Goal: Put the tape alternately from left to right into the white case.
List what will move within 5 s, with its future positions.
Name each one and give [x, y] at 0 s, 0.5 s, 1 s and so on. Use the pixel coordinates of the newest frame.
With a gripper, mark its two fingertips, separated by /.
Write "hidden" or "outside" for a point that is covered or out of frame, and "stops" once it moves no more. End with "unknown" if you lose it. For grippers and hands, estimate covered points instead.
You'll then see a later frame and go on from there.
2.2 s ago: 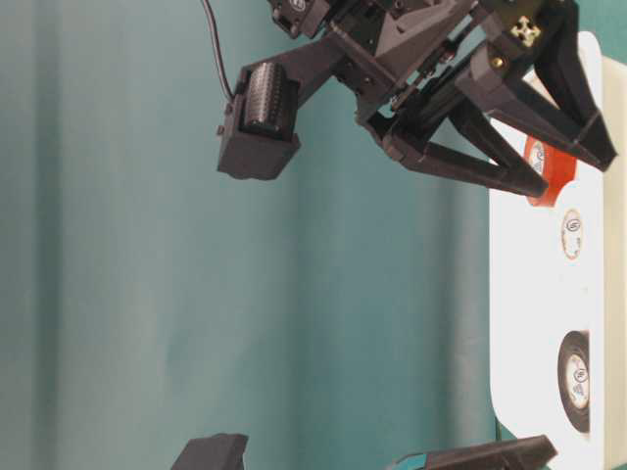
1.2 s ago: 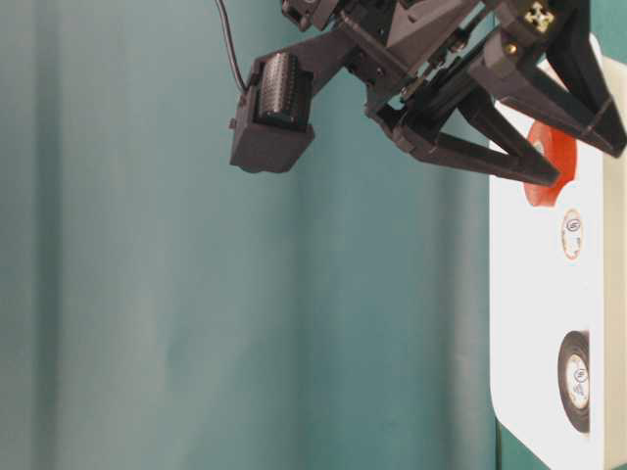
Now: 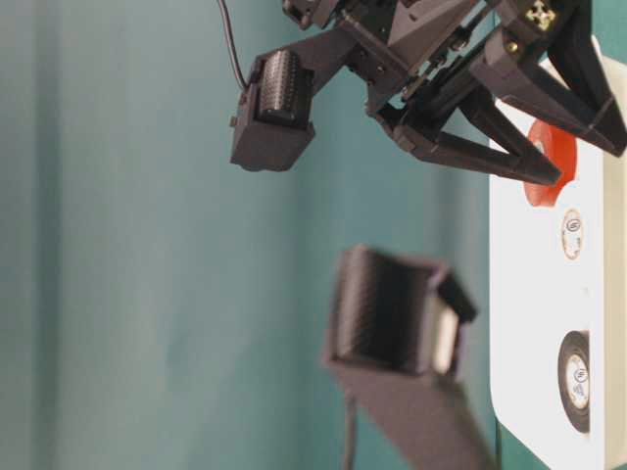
blue tape roll: hidden hidden hidden hidden hidden hidden [587, 397] [512, 385] [492, 377] [515, 367] [543, 364]
left gripper: outside outside outside outside outside outside [576, 412]/[584, 414] [488, 386]/[502, 389] [475, 380]/[486, 383] [491, 372]/[501, 373] [500, 370]/[508, 373]
right gripper: [558, 179]/[623, 150] [560, 178]/[625, 148] [560, 177]/[625, 148] [560, 177]/[625, 148] [563, 175]/[625, 145] [569, 171]/[625, 140] [573, 171]/[625, 136] [582, 172]/[625, 130] [592, 170]/[625, 123] stops

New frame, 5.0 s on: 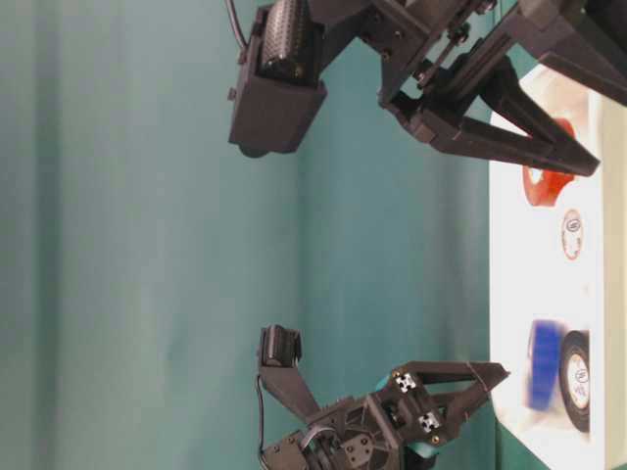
blue tape roll: [544, 364] [552, 353] stops
left gripper: [501, 370]/[508, 373] [500, 369]/[508, 371] [520, 404]/[546, 421] [541, 438]/[584, 468] [543, 440]/[586, 468] [541, 436]/[586, 467] [535, 427]/[583, 460] [536, 425]/[585, 460] [537, 424]/[587, 459] [543, 429]/[592, 464] [544, 431]/[594, 466]
right gripper: [597, 168]/[625, 118] [599, 166]/[625, 116] [607, 164]/[625, 107] [616, 161]/[625, 98] [623, 117]/[625, 48] [625, 92]/[625, 20] outside outside outside outside outside

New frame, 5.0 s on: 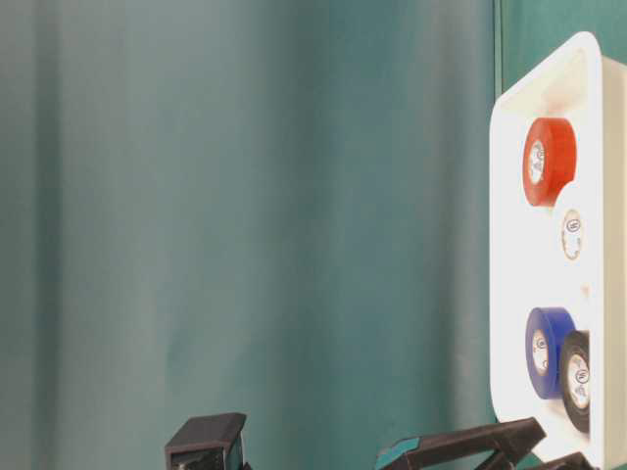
yellow tape roll: hidden hidden [625, 20] [576, 80] [528, 112] [538, 127] [562, 138] [567, 140] stops
left gripper: [544, 431]/[594, 466] [545, 432]/[595, 467] [548, 436]/[597, 468] [548, 436]/[597, 468] [548, 436]/[597, 468] [548, 436]/[597, 468] [548, 436]/[597, 468] [548, 436]/[597, 468] [547, 433]/[595, 468] [569, 400]/[604, 446] [598, 359]/[617, 417]
right gripper: outside outside [622, 28]/[625, 8] [529, 110]/[558, 92] [491, 126]/[513, 119] [484, 132]/[515, 126] [485, 134]/[527, 128] [488, 132]/[533, 125] [504, 115]/[559, 92] [513, 102]/[573, 69] [518, 91]/[582, 51]

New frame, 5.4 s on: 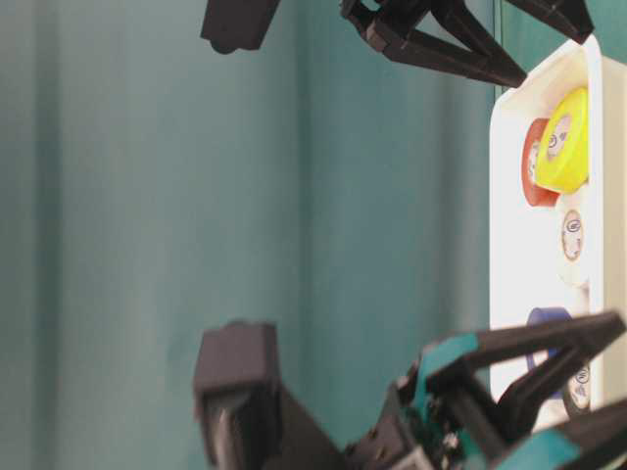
teal tape roll: hidden hidden hidden hidden hidden hidden [599, 255] [561, 260] [523, 265] [500, 268] [512, 267]
left gripper: [623, 323]/[625, 392] [624, 292]/[625, 347] [625, 261]/[625, 303] [625, 230]/[625, 260] [624, 242]/[625, 269] [621, 253]/[625, 278] [597, 268]/[625, 289] [557, 267]/[588, 279] [517, 265]/[549, 270] [494, 264]/[527, 264] [497, 268]/[534, 272]
right gripper: [523, 81]/[589, 36] [527, 79]/[593, 33] [530, 77]/[597, 30] stops

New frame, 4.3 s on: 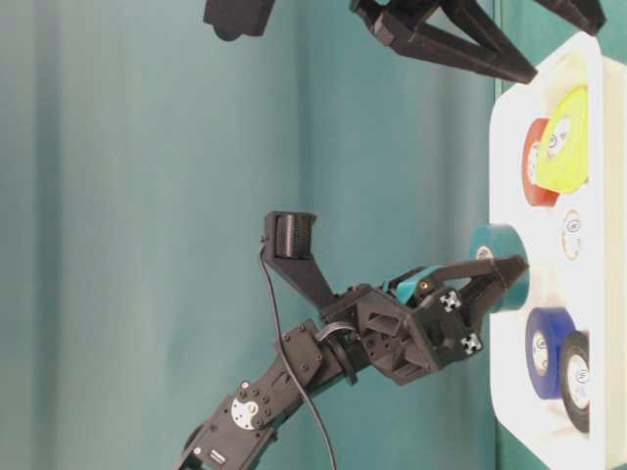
teal tape roll: [500, 268] [502, 267] [526, 265] [541, 264] stops
left gripper: [493, 264]/[526, 264] [496, 264]/[529, 264] [498, 274]/[542, 282] [514, 291]/[561, 310] [548, 318]/[589, 351] [582, 345]/[617, 392] [588, 358]/[625, 406] [551, 376]/[610, 418] [522, 424]/[566, 466] outside outside
right gripper: [534, 77]/[600, 28] [534, 77]/[601, 28] [534, 77]/[601, 28] [534, 78]/[601, 29] [535, 79]/[601, 29] [536, 81]/[601, 29] [532, 81]/[597, 29] [510, 70]/[572, 21] [482, 33]/[539, 0] outside outside

